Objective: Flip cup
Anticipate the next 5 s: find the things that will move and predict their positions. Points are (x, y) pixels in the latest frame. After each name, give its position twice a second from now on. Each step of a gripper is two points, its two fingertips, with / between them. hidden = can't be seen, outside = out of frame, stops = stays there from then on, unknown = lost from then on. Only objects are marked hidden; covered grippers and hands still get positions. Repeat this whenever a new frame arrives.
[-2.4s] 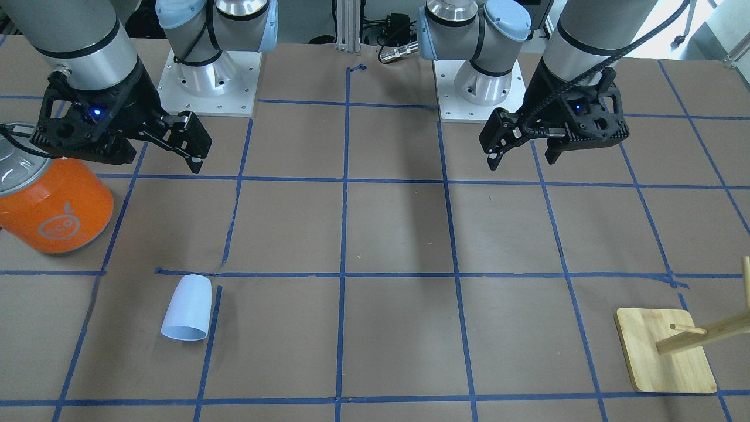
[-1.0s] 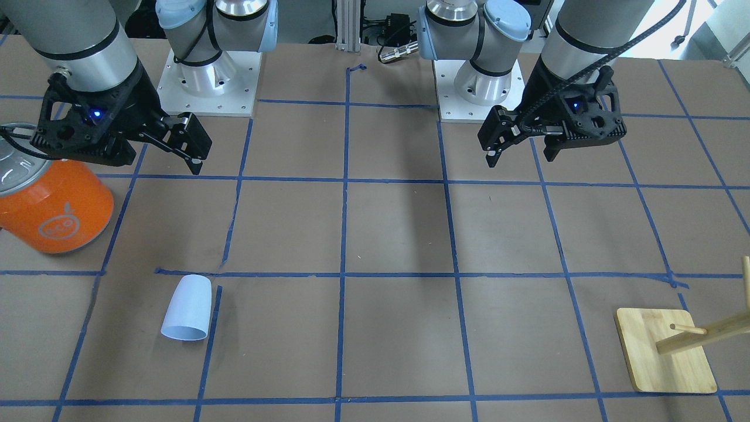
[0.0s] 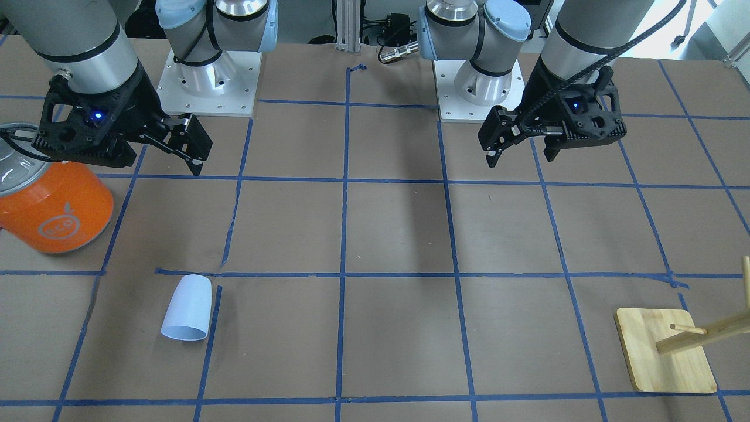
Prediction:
light blue cup: (187, 308) (187, 308) (187, 308) (187, 308) (187, 308) (187, 308) (186, 309) (184, 311) (182, 313) (221, 305) (261, 297)
robot's right gripper: (197, 170)/(136, 161) (182, 201)/(120, 192) (176, 262)/(118, 253) (203, 292)/(153, 285) (211, 304)/(164, 298) (212, 311)/(166, 305) (213, 316)/(167, 311) (211, 317)/(175, 314) (196, 320)/(178, 318) (206, 315)/(187, 318) (270, 291)/(257, 296)

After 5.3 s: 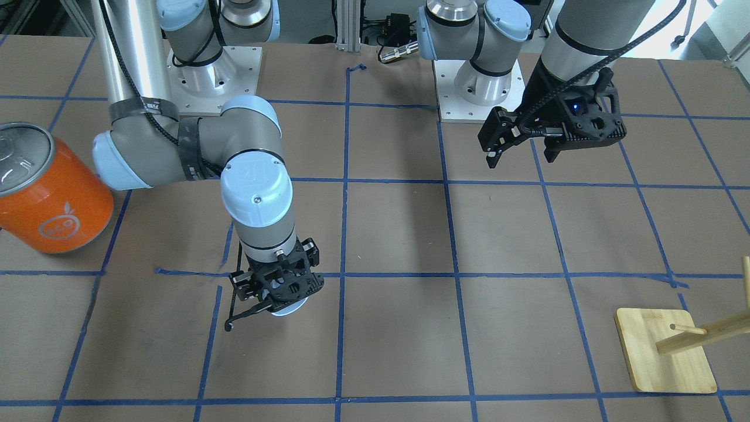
light blue cup: (282, 293) (311, 278) (342, 277) (361, 278) stops
robot's right gripper: (291, 285)/(278, 291) (315, 279)/(307, 289) (342, 271)/(340, 282) (367, 276)/(367, 286) (372, 277)/(371, 287) (370, 272)/(370, 291) (374, 259)/(373, 296) (369, 248)/(363, 285) (320, 214)/(289, 249) (262, 195)/(202, 222) (210, 157)/(144, 172)

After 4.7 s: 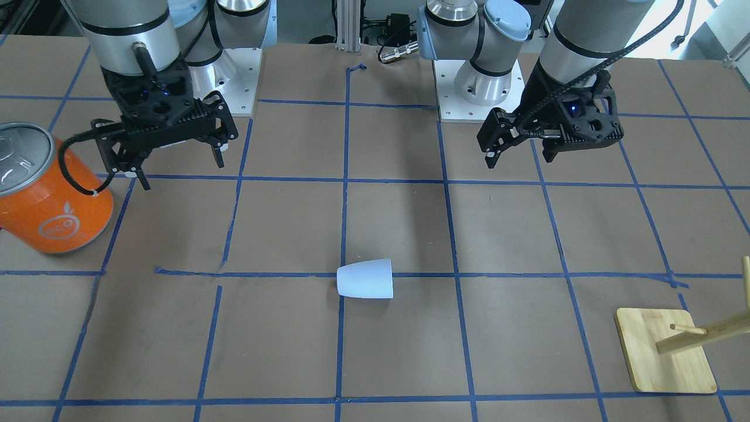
robot's left gripper: (542, 159)/(490, 165) (530, 174)/(480, 179) (475, 223)/(431, 221) (449, 261)/(414, 256) (423, 277)/(393, 270) (406, 280)/(381, 269) (402, 283)/(379, 272) (391, 277)/(370, 267) (386, 273)/(367, 264) (376, 270)/(369, 267) (375, 271)/(373, 269)
robot's right gripper: (232, 176)/(167, 198) (210, 154)/(143, 166) (218, 157)/(153, 166) (208, 161)/(143, 166) (204, 163)/(140, 166) (200, 165)/(135, 167) (181, 174)/(113, 173) (188, 177)/(121, 176) (194, 176)/(128, 177) stops

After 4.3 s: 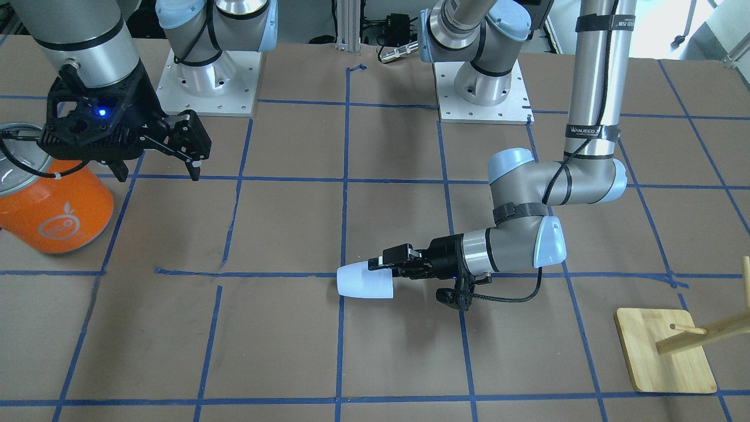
light blue cup: (364, 279) (372, 281) (379, 282) (427, 291) (485, 301) (526, 311) (527, 320) (528, 329) stops
robot's left gripper: (381, 272)/(367, 265) (375, 269)/(371, 267) (382, 278)/(381, 278) (433, 278)/(431, 278) (489, 289)/(487, 289) (519, 311)/(516, 311) (521, 324)/(518, 324) (517, 325)/(513, 325) (530, 324)/(502, 325) (554, 299)/(501, 299) (562, 207)/(503, 206)

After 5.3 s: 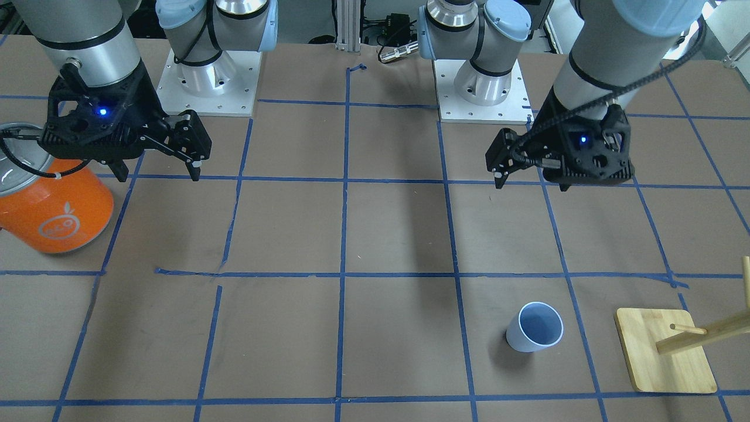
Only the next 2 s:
robot's left gripper: (544, 164)/(488, 162) (520, 144)/(468, 143) (526, 161)/(473, 160) (535, 162)/(481, 163) (538, 167)/(483, 168)

